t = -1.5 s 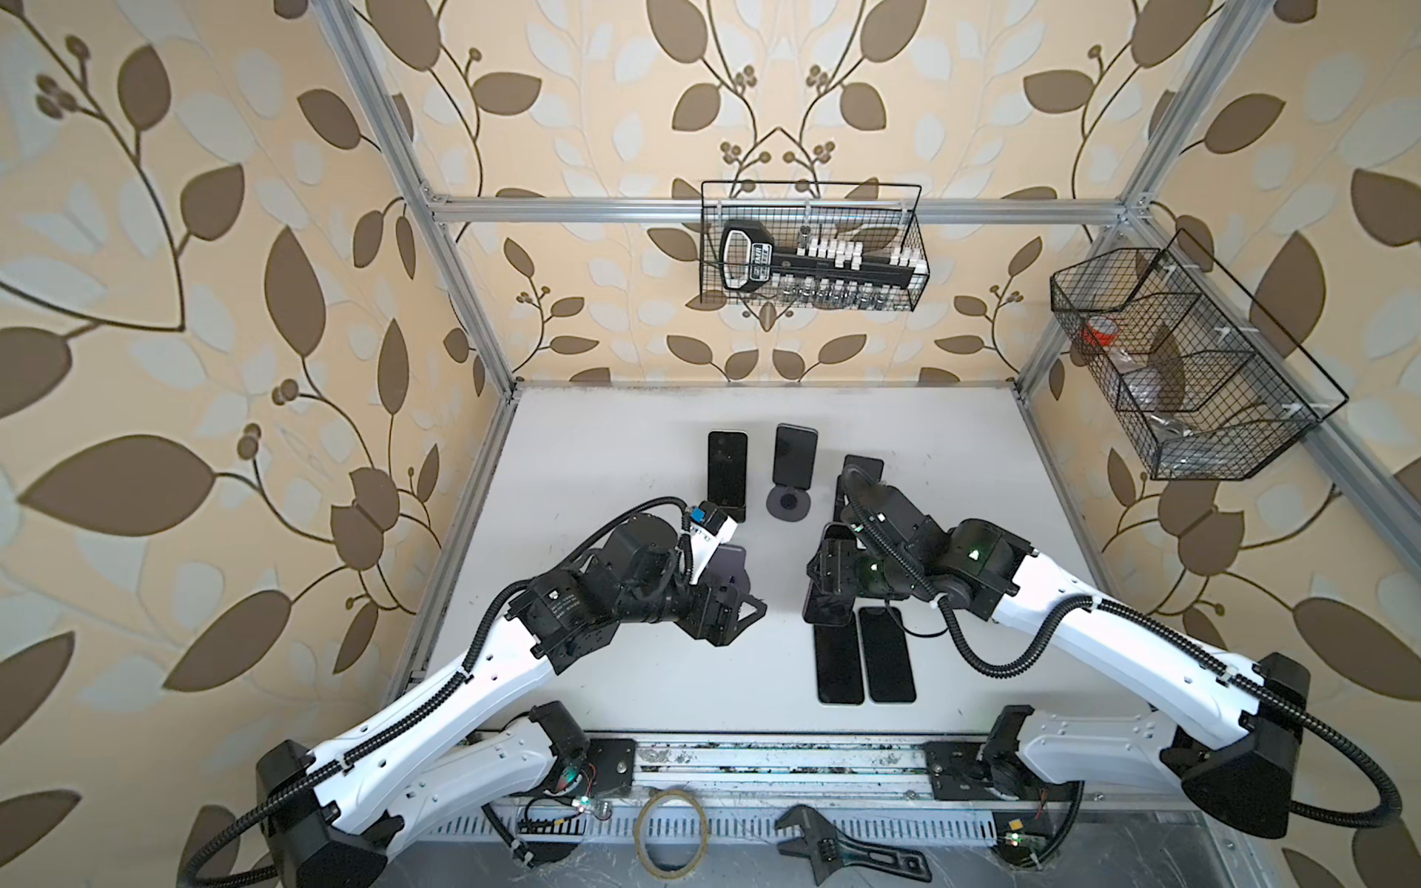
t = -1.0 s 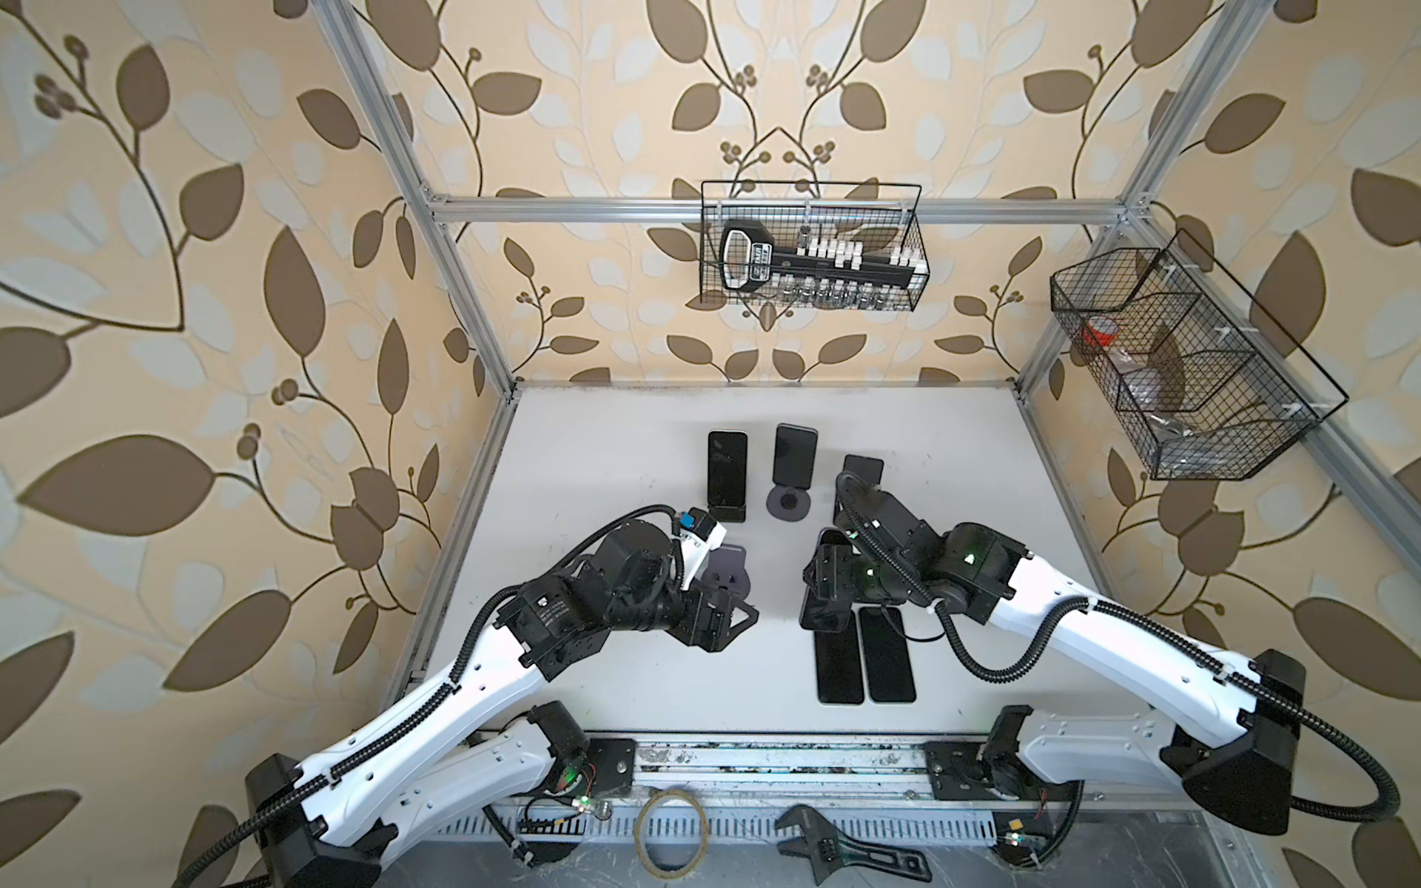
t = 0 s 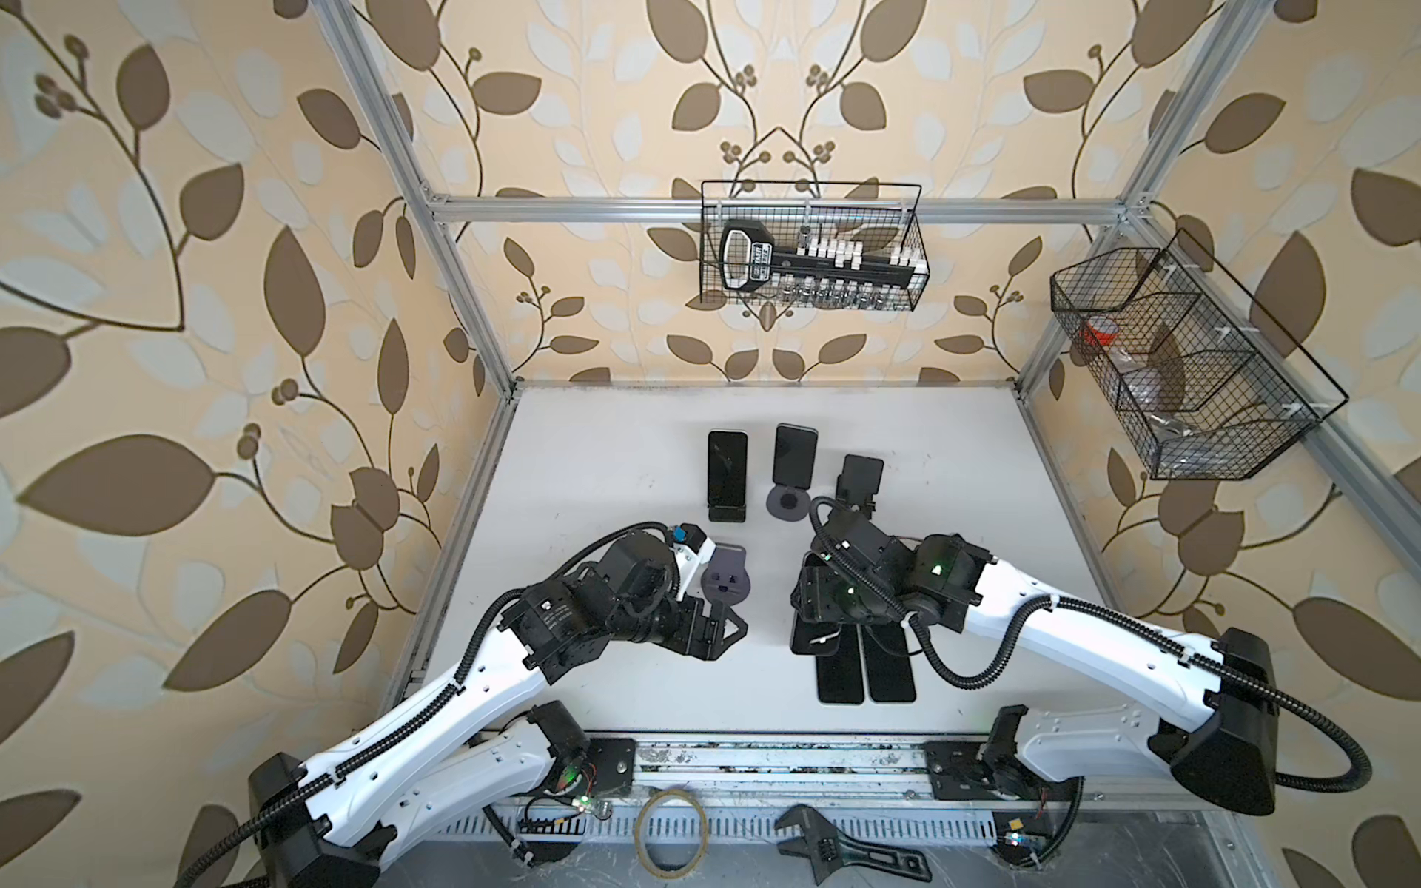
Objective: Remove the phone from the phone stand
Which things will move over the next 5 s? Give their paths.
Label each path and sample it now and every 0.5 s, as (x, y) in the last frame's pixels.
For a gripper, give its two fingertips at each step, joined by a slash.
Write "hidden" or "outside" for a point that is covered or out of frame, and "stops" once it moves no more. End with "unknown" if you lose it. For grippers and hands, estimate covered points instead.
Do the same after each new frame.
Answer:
black smartphone: (817, 604) (811, 616) (804, 628) (801, 636) (799, 642) (797, 644) (802, 653) (798, 654) stops
robot's right gripper: (795, 601)/(838, 603) (788, 616)/(831, 619) (782, 625)/(825, 627) (778, 634)/(821, 635) (777, 637)/(820, 638) (776, 640)/(818, 641) (779, 650)/(822, 650) (772, 650)/(815, 650) stops

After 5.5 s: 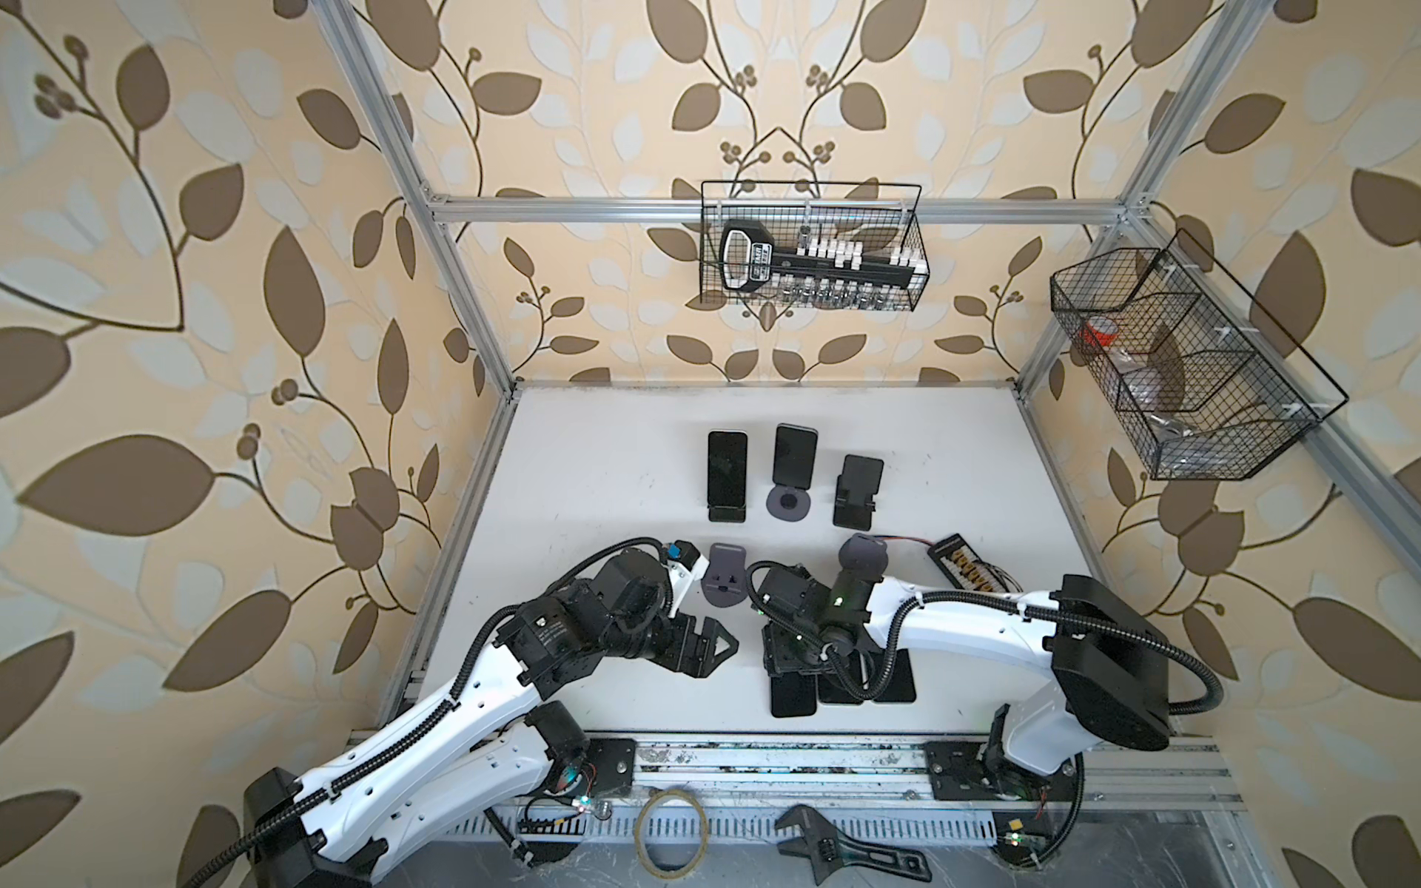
robot's right gripper: (769, 664)/(811, 662) (769, 659)/(811, 658) (766, 655)/(808, 654) (766, 655)/(807, 654) (765, 655)/(807, 655) (766, 654)/(809, 654) (765, 652)/(810, 652) (766, 650)/(810, 651) (755, 644)/(795, 642) (739, 651)/(774, 648) (736, 652)/(771, 649)

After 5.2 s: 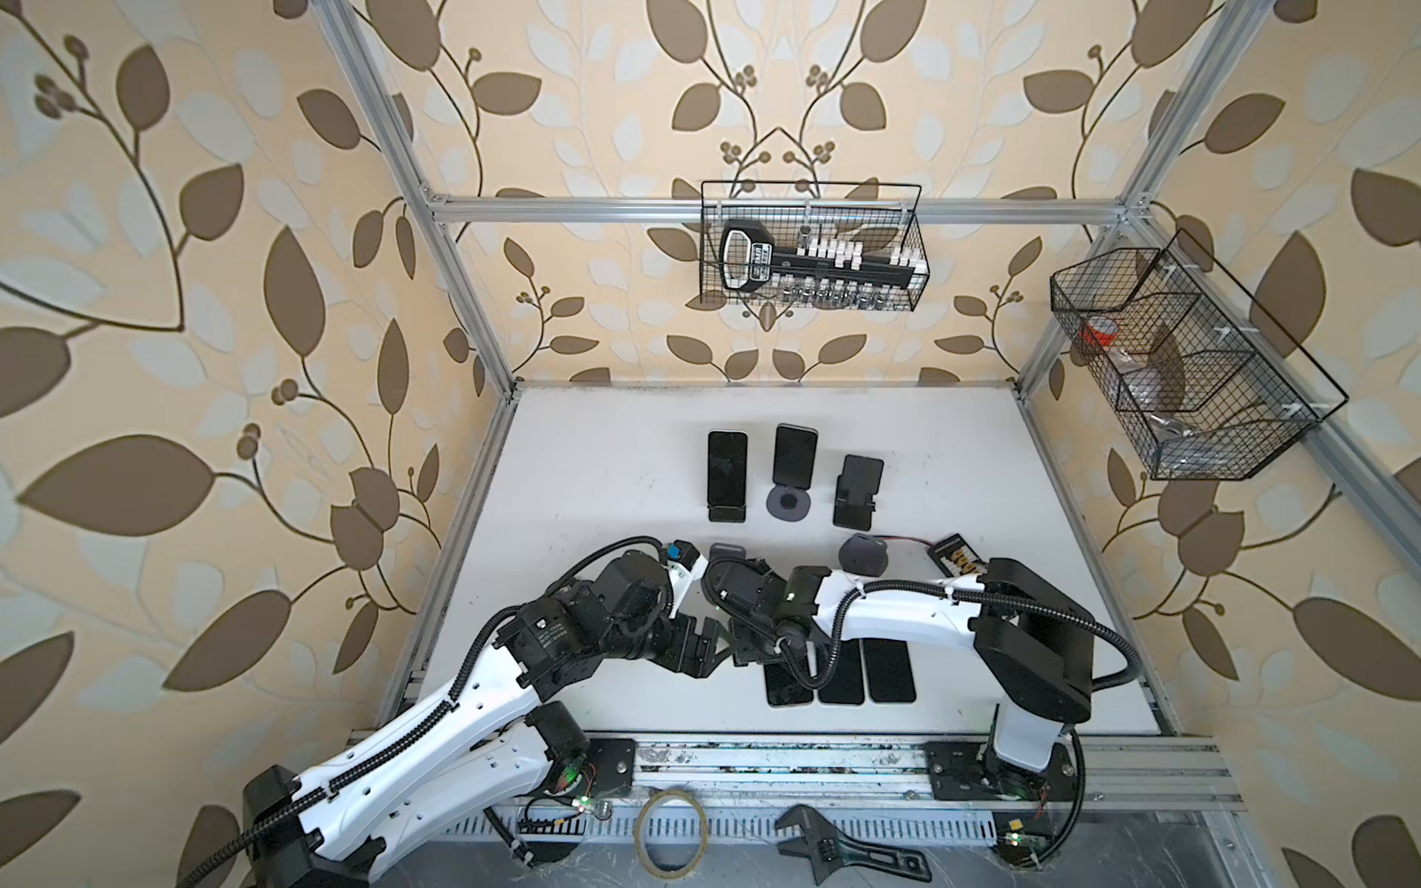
robot's left gripper: (688, 628)/(735, 646) (688, 627)/(734, 645) (687, 627)/(734, 645) (687, 627)/(734, 645) (687, 626)/(734, 644) (685, 623)/(731, 642) (684, 622)/(731, 641) (685, 622)/(731, 641) (683, 621)/(730, 640) (672, 611)/(722, 628) (668, 590)/(722, 607)
robot's right gripper: (736, 652)/(771, 649) (729, 652)/(764, 648) (726, 654)/(761, 650) (721, 656)/(756, 651) (723, 656)/(758, 651) (724, 657)/(760, 653) (725, 657)/(760, 653) (727, 655)/(762, 651) (727, 649)/(763, 645) (732, 627)/(768, 624) (777, 576)/(814, 579)

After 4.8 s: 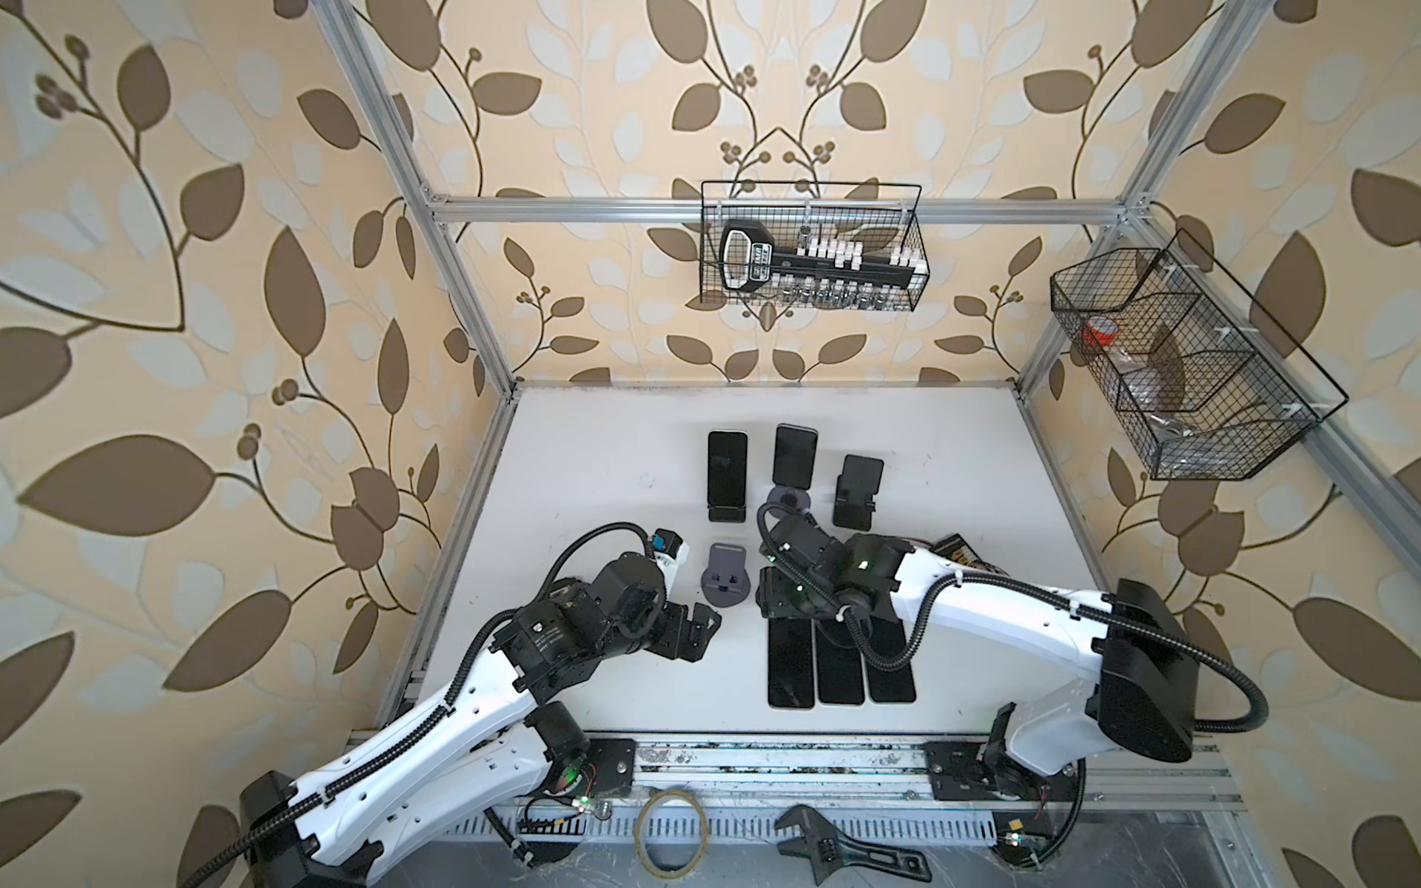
robot's left gripper: (666, 605)/(718, 621) (679, 556)/(735, 571) (697, 516)/(755, 531) (692, 494)/(748, 501) (701, 489)/(755, 495) (701, 481)/(753, 485) (703, 478)/(753, 482) stops
robot's right gripper: (757, 599)/(794, 600) (798, 561)/(836, 565) (802, 552)/(839, 557) (801, 539)/(837, 544) (795, 534)/(830, 537) (792, 517)/(833, 521) (786, 511)/(834, 516) stops

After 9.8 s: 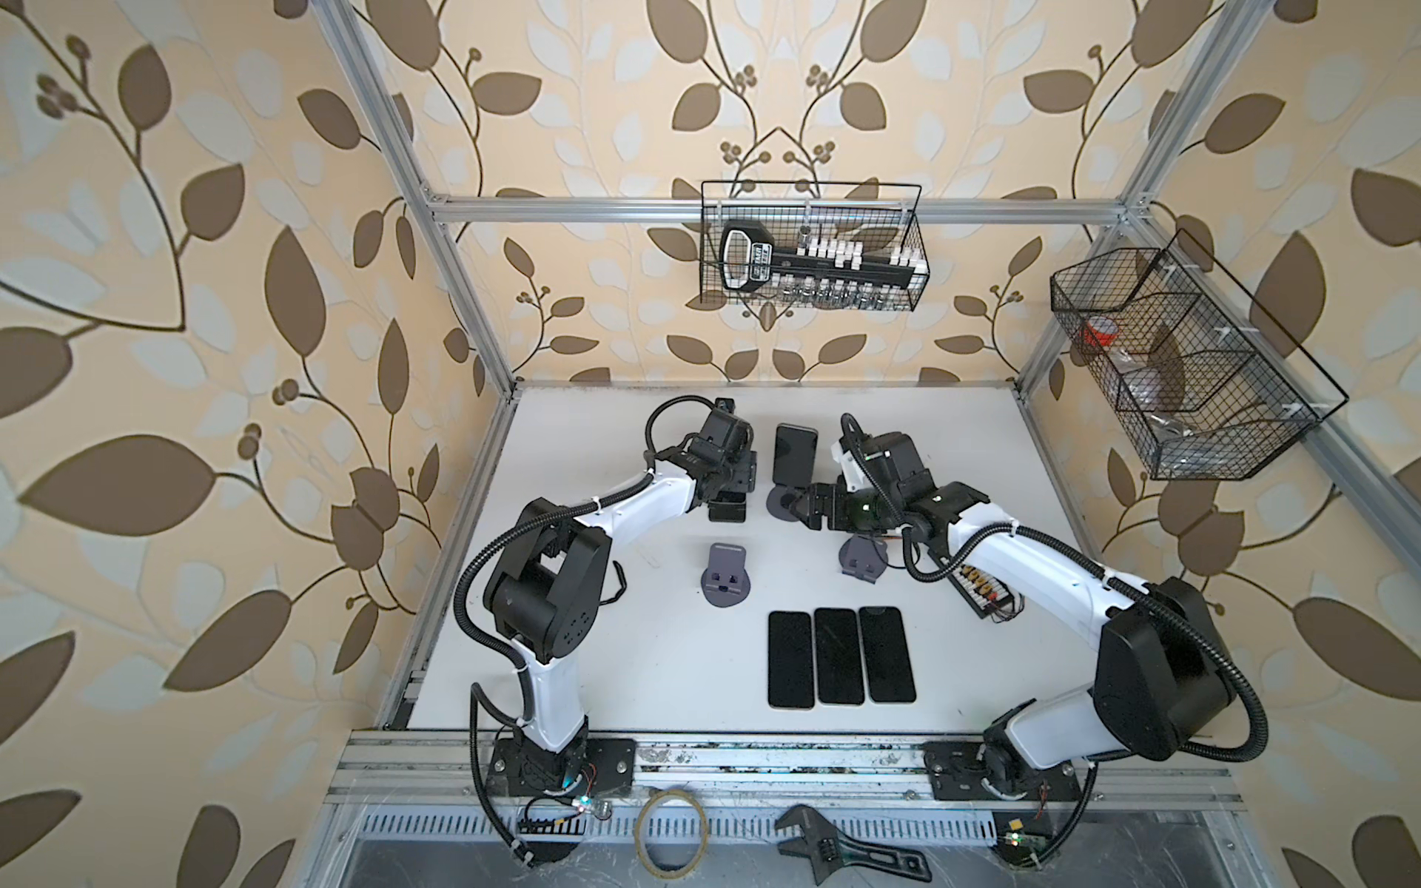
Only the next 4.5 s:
black smartphone: (728, 466) (728, 463) (728, 460) (727, 460) (726, 460) (725, 460) (717, 460) (703, 467) (686, 481) (671, 503)
robot's left gripper: (712, 463)/(750, 467) (713, 460)/(751, 464) (713, 455)/(751, 458) (711, 456)/(750, 459) (710, 457)/(749, 461) (707, 459)/(746, 463) (699, 460)/(740, 464) (685, 466)/(726, 469) (670, 476)/(713, 480) (653, 501)/(697, 506)
robot's right gripper: (791, 509)/(833, 514) (791, 509)/(833, 514) (790, 509)/(831, 515) (790, 509)/(830, 517) (790, 506)/(829, 515) (782, 511)/(820, 519) (772, 518)/(809, 524) (758, 529)/(795, 532) (739, 547)/(777, 547) (725, 557)/(763, 554)

